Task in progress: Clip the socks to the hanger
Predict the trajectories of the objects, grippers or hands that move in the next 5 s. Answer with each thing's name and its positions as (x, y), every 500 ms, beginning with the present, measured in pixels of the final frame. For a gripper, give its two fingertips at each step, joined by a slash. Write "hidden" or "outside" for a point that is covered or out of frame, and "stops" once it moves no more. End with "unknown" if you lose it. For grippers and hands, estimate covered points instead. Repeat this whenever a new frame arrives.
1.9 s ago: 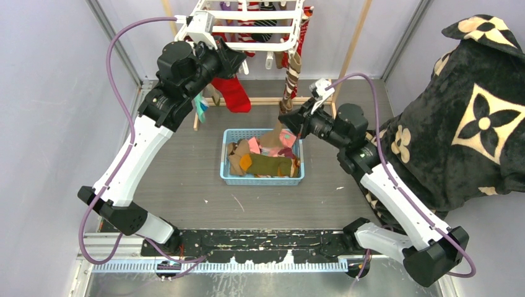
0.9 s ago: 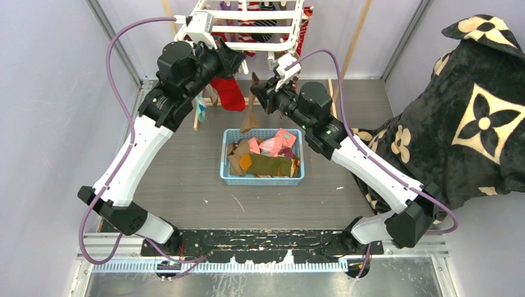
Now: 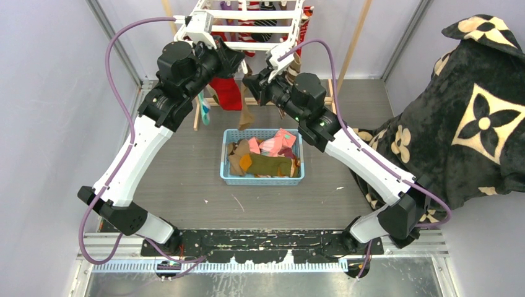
brown sock: (245, 102) (245, 105) (243, 106) (246, 106) (244, 105) (245, 102) (248, 101) (255, 93) (260, 93) (267, 88) (267, 89)
robot's right gripper: (244, 79)/(244, 78) (242, 81)/(243, 81) (239, 81)/(240, 81) (241, 81)/(242, 81) (241, 80)/(241, 80) (241, 75)/(241, 74) (239, 78)/(243, 74) (264, 81)/(279, 72) (278, 70)/(292, 64) (284, 54)/(296, 50) (287, 47)/(291, 46)

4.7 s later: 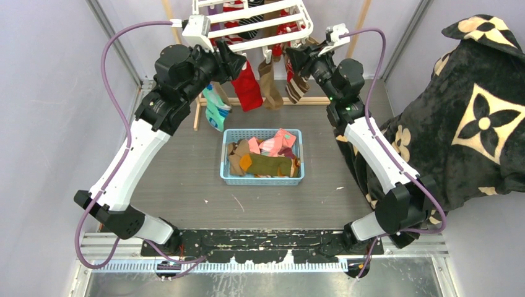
brown sock: (270, 85) (265, 91) (237, 96) (231, 103) (231, 100) (232, 97) (232, 95) (233, 98) stops
white clip hanger: (250, 15) (248, 15) (244, 18) (244, 18) (243, 18) (242, 18) stops
robot's left gripper: (231, 56)/(244, 57) (237, 60)/(249, 61) (247, 64)/(259, 67) (244, 60)/(259, 62) (252, 58)/(264, 60) (254, 56)/(257, 56) (252, 54)/(254, 54) (250, 54)/(252, 55) stops
robot's right gripper: (288, 48)/(295, 46) (278, 50)/(282, 49) (249, 65)/(253, 62) (246, 66)/(250, 63) (245, 68)/(249, 65) (242, 71)/(249, 66) (258, 77)/(282, 65) (267, 121)/(283, 115) (281, 143)/(297, 141) (279, 129)/(291, 132) (279, 129)/(287, 131)

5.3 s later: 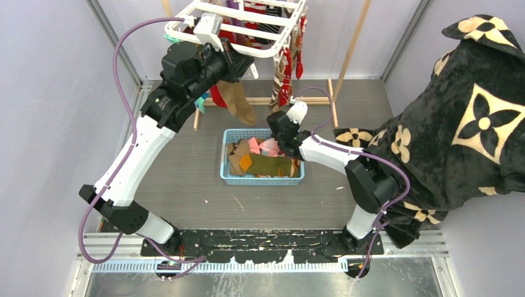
pink patterned sock: (275, 144) (275, 144) (274, 140) (273, 139) (272, 142) (271, 152) (269, 169) (269, 176) stops
robot's right gripper: (279, 129)/(286, 131) (283, 132)/(284, 132) (284, 118)/(284, 118) (281, 119)/(281, 119) (280, 120)/(280, 120) (279, 121)/(279, 121) (274, 150)/(274, 150) (276, 150)/(290, 150) (263, 146)/(279, 144) (265, 151)/(277, 148) (270, 153)/(276, 151)

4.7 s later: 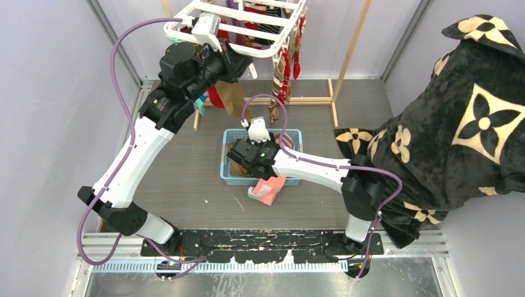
robot's right gripper: (267, 152)/(277, 150) (269, 153)/(278, 151) (269, 156)/(276, 154) (275, 152)/(275, 152) (279, 155)/(299, 157) (280, 160)/(294, 170) (277, 163)/(289, 173) (276, 157)/(283, 167) (272, 154)/(276, 162) (274, 156)/(277, 163) (272, 150)/(274, 153)

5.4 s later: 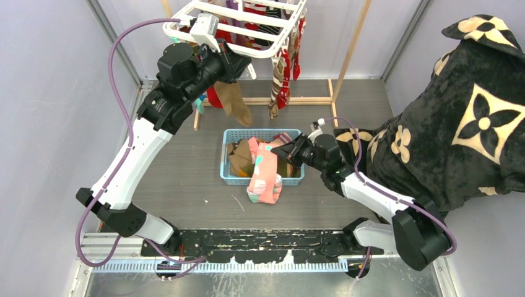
brown sock: (233, 100) (233, 100) (233, 100) (232, 100) (232, 100) (231, 100) (233, 99) (239, 87) (245, 86) (251, 87) (254, 87)
pink patterned sock: (264, 172) (274, 145) (265, 135) (265, 131) (264, 126) (260, 122) (259, 120) (262, 106) (266, 105) (270, 105) (273, 105)
robot's left gripper: (247, 57)/(248, 58) (247, 58)/(248, 58) (247, 58)/(248, 58) (245, 57)/(247, 57) (245, 57)/(246, 57) (245, 57)/(246, 57) (228, 62)/(254, 64) (179, 87)/(203, 87) (178, 142)/(197, 138) (174, 150)/(194, 148) (172, 150)/(193, 149)
robot's right gripper: (273, 150)/(273, 150) (282, 113)/(283, 113) (262, 108)/(263, 107) (260, 93)/(261, 93) (257, 90)/(258, 90) (255, 87)/(255, 87) (251, 88)/(259, 85) (292, 91)/(320, 91) (344, 130)/(366, 142) (361, 136)/(381, 151) (354, 137)/(374, 150)

